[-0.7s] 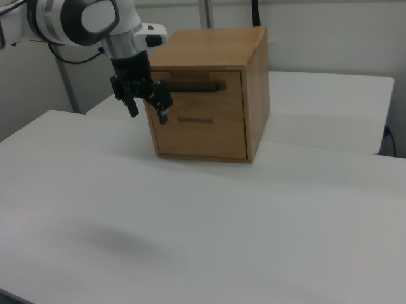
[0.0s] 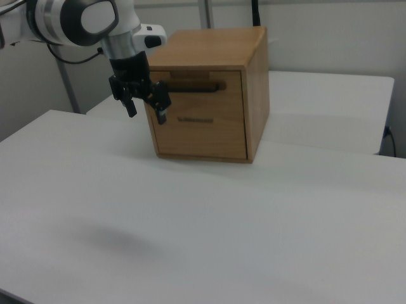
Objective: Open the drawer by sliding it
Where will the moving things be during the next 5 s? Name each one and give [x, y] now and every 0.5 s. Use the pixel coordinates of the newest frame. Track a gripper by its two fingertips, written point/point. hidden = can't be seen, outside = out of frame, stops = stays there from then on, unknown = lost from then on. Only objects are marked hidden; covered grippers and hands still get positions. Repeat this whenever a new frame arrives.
gripper: [163, 122]/[136, 116] [163, 122]/[136, 116] [163, 123]/[136, 117] [161, 117]/[145, 103] [171, 107]/[170, 91] [186, 98]/[186, 83] [197, 103]/[198, 89] [199, 98]/[199, 88] [196, 95]/[196, 88] [196, 95]/[196, 90] [192, 101]/[192, 96]

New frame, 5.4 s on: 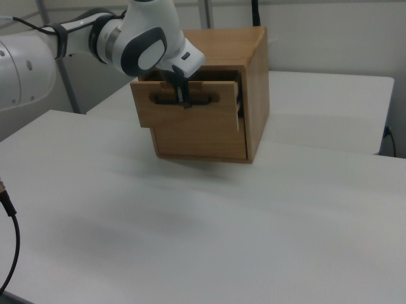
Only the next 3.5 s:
wooden drawer with black handle: [193, 96] [190, 101] [186, 106] [184, 109] stops
gripper: [189, 107]/[188, 102] [185, 113]/[184, 109] [182, 119]/[181, 115] [179, 123]/[177, 117] [178, 118]/[168, 96] [177, 106]/[164, 85] [167, 110]/[147, 98] [167, 115]/[140, 109]

